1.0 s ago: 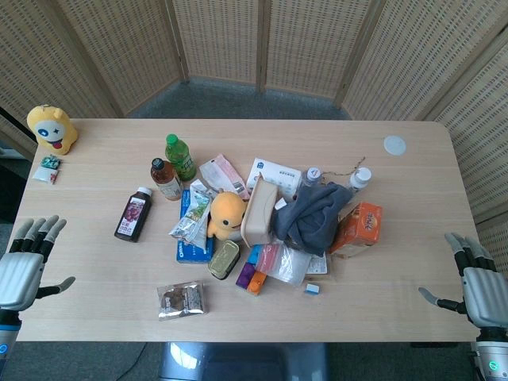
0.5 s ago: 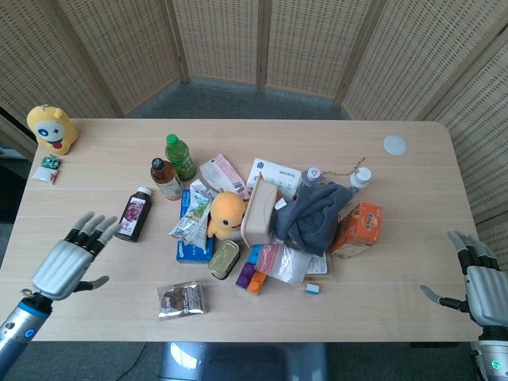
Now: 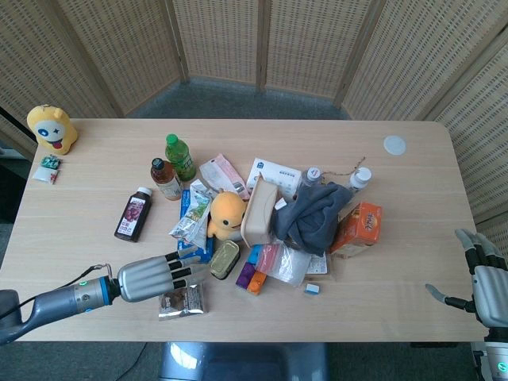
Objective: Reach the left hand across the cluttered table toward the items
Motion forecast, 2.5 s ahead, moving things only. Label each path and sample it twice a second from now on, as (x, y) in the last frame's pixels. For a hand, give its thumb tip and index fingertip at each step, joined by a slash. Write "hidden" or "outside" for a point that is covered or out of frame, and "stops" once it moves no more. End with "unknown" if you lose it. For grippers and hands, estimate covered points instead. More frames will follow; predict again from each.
silver foil snack pouch: (181, 300) (181, 300) (182, 300) (184, 301) (186, 289) (185, 244)
left robot hand: (178, 292)/(206, 278) (183, 304)/(208, 297) (183, 305)/(210, 302) (184, 306)/(215, 307) (186, 295)/(216, 295) (190, 254)/(220, 244)
right robot hand: (426, 285)/(456, 230) (430, 284)/(461, 229) (432, 282)/(465, 228) (433, 282)/(467, 227) (433, 282)/(466, 227) (431, 283)/(463, 229)

